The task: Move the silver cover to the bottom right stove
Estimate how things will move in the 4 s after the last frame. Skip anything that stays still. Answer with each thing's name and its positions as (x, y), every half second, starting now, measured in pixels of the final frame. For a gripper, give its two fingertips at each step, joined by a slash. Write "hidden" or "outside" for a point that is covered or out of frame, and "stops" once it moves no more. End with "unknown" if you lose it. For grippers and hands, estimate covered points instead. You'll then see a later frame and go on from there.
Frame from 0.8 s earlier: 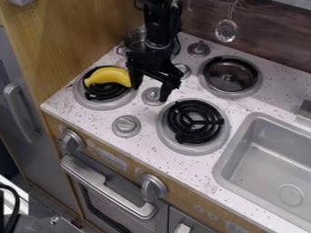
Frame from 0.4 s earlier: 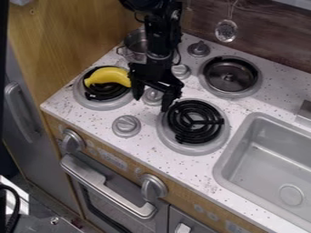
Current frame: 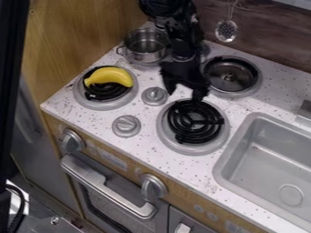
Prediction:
silver lid: (229, 76) (229, 76) (229, 76) (229, 77) (229, 77) (218, 92) (199, 117) (199, 119) (194, 121)
black robot gripper: (171, 94)/(196, 104) (203, 85)/(226, 93) (214, 80)/(238, 89) (218, 80)/(235, 87) (221, 81)/(233, 85) (211, 95)/(221, 98) (193, 118)/(203, 122) (188, 115)/(206, 122) (186, 90)/(212, 108)

